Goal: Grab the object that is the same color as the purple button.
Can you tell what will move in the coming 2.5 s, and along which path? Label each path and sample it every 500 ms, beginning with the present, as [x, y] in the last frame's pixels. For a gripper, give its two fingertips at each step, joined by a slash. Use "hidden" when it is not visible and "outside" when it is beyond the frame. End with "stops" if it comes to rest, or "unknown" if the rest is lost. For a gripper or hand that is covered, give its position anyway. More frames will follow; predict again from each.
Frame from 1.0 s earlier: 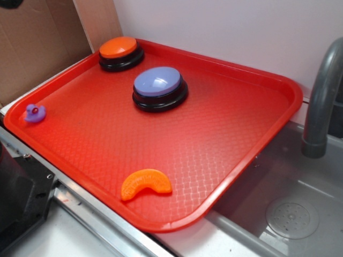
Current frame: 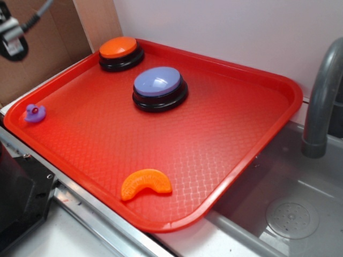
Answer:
robot's right gripper: [0, 44]/[20, 55] outside/[18, 93] outside/[24, 113] [16, 113]/[42, 121] [26, 110]/[44, 116] [28, 111]/[44, 116]

